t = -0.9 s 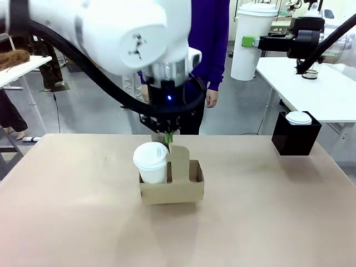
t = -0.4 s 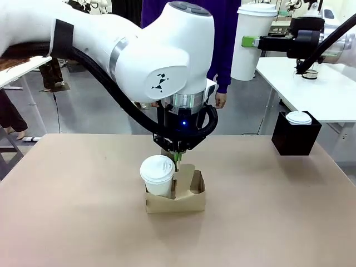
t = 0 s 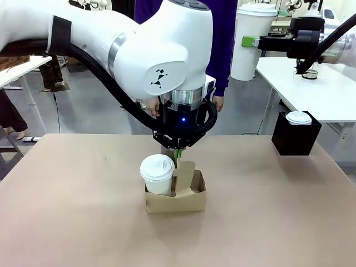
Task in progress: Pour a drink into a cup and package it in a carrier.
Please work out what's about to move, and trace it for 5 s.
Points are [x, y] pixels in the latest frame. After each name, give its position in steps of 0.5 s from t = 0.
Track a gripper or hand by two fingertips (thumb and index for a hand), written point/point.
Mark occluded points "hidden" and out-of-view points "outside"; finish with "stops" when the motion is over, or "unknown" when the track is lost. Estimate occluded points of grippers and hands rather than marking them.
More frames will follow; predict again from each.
white lidded paper cup: [251, 41] [248, 51] [238, 86] [233, 110] [226, 116] [216, 124] [208, 138] [200, 152] [197, 166] [196, 173] [196, 175]
hand on the left: [158, 113]/[156, 116] [147, 123]/[145, 126] [140, 126]/[140, 130] [146, 130]/[145, 134] [155, 133]/[152, 137] [156, 134]/[153, 139] [157, 135]/[154, 140] [157, 137]/[154, 142] [160, 136]/[157, 141] stops
hand on the right: [214, 108]/[216, 112] [212, 116]/[211, 120] [206, 120]/[206, 125] [208, 123]/[208, 128] outside [228, 128]/[229, 133] [225, 123]/[225, 128] [222, 117]/[221, 124] outside outside outside
robot's left gripper: [180, 155]/[180, 155] [193, 151]/[168, 152] [179, 128]/[151, 127] [138, 124]/[115, 116] [137, 125]/[115, 116] [121, 133]/[106, 128] [110, 144]/[104, 136] [105, 157]/[103, 148] [104, 167]/[103, 156] stops
robot's right gripper: [242, 39]/[243, 40] [240, 45]/[241, 47] [227, 89]/[234, 90] [219, 112]/[229, 118] [220, 111]/[230, 118] [196, 122]/[207, 131] [189, 141]/[201, 150] [184, 149]/[197, 159] [184, 165]/[197, 175] [184, 174]/[200, 186] [186, 171]/[202, 186]

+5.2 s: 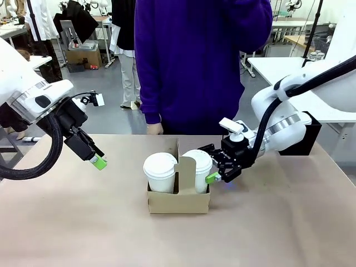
brown cardboard cup carrier: [179, 184] [179, 184] [179, 184] [179, 184] [179, 184] [179, 183] [179, 182] [195, 145] [248, 95] [293, 74] [307, 73]
white lidded paper cup: [161, 177] [161, 177] [161, 177] [161, 177] [161, 177] [161, 177] [162, 176] [186, 136] [243, 88] [287, 68] [301, 68]
white lidded paper cup: [196, 176] [196, 176] [196, 176] [196, 176] [196, 176] [196, 176] [196, 176] [209, 139] [256, 88] [301, 69] [310, 69]
hand on the left: [162, 133]/[159, 139] [162, 133]/[159, 139] [162, 133]/[159, 139] [162, 134]/[158, 139] [163, 133]/[159, 138] [171, 140]/[167, 144] [181, 149]/[176, 152] [204, 111]/[200, 114] [258, 65]/[253, 69] [302, 51]/[297, 57] [306, 60]/[301, 66]
hand on the right: outside outside [192, 3]/[182, 3] [229, 114]/[230, 119] [233, 132]/[235, 136] [230, 126]/[230, 130] [228, 118]/[226, 123] [219, 106]/[216, 111] outside outside outside
robot's right gripper: [189, 165]/[205, 180] [216, 144]/[228, 160] [285, 129]/[283, 138] [311, 142]/[301, 147] stops

